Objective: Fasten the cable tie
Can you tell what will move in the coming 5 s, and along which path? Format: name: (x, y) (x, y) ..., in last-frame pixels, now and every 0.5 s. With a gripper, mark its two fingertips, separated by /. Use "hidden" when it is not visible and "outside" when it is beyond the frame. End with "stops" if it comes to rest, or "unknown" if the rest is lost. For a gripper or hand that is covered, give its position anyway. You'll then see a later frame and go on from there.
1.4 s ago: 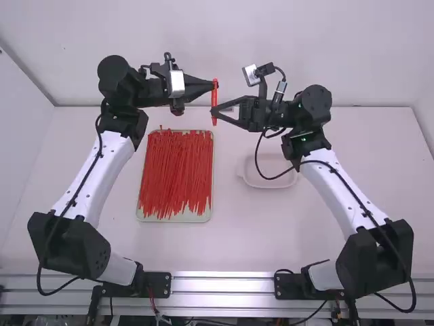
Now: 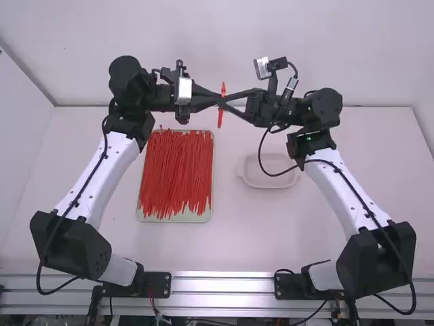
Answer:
red cable tie: (222, 105) (223, 106) (223, 107) (227, 110) (233, 115) (228, 112) (230, 114) (231, 117) (232, 120) (236, 120) (239, 120)
robot's left gripper: (227, 100)/(227, 100) (228, 101)/(228, 101) (227, 99)/(227, 99) (229, 105)/(229, 105) (235, 109)/(235, 109) (232, 107)/(232, 107) (234, 109)/(234, 109) (234, 114)/(234, 114) (233, 125)/(233, 125) (229, 146)/(229, 146) (226, 155)/(226, 155)
robot's right gripper: (220, 101)/(220, 101) (224, 100)/(224, 99) (233, 99)/(231, 96) (234, 98)/(232, 93) (234, 97)/(232, 94) (233, 96)/(232, 94) (233, 94)/(233, 94) (232, 97)/(232, 97) (236, 96)/(236, 96) (246, 92)/(246, 92) (257, 81)/(257, 81)

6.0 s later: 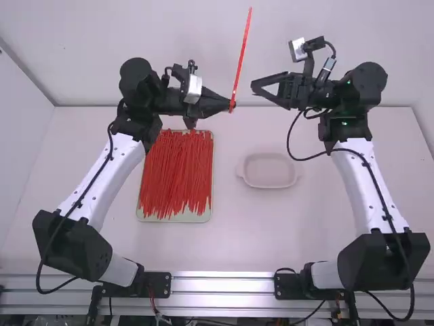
red cable tie: (241, 61) (241, 61) (241, 61) (252, 70) (270, 87) (279, 105) (276, 125) (274, 139) (264, 154) (258, 160) (258, 160)
robot's left gripper: (235, 105)/(235, 105) (235, 100)/(235, 100) (239, 103)/(239, 103) (236, 80)/(239, 114) (230, 90)/(240, 114) (220, 114)/(230, 133) (209, 115)/(220, 133) (209, 115)/(220, 133) (210, 115)/(221, 133) (210, 113)/(221, 131) (202, 115)/(216, 132)
robot's right gripper: (255, 88)/(253, 85) (231, 96)/(229, 91) (229, 91)/(229, 91) (242, 88)/(242, 88) (267, 97)/(267, 97) (266, 124)/(266, 124) (266, 140)/(266, 140) (274, 150)/(274, 150) (260, 162)/(264, 162) (256, 164)/(279, 167) (260, 157)/(285, 160)

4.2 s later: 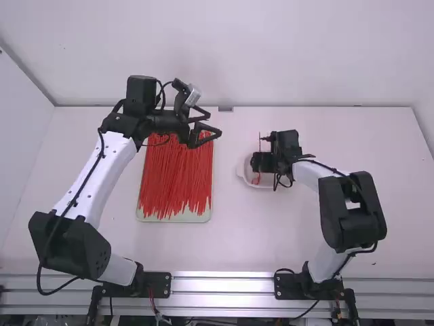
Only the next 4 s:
robot's left gripper: (210, 116)/(221, 133) (209, 113)/(220, 131) (195, 119)/(213, 130) (193, 118)/(211, 128) (165, 112)/(184, 120) (146, 116)/(160, 120) (130, 145)/(133, 145) (133, 169)/(133, 169) (138, 182)/(138, 182)
robot's right gripper: (251, 161)/(273, 162) (259, 156)/(283, 160) (259, 166)/(285, 168) (258, 175)/(285, 175) (289, 168)/(312, 168) (305, 170)/(318, 171) (311, 178)/(313, 178) (307, 192)/(307, 192) (312, 187)/(312, 187)

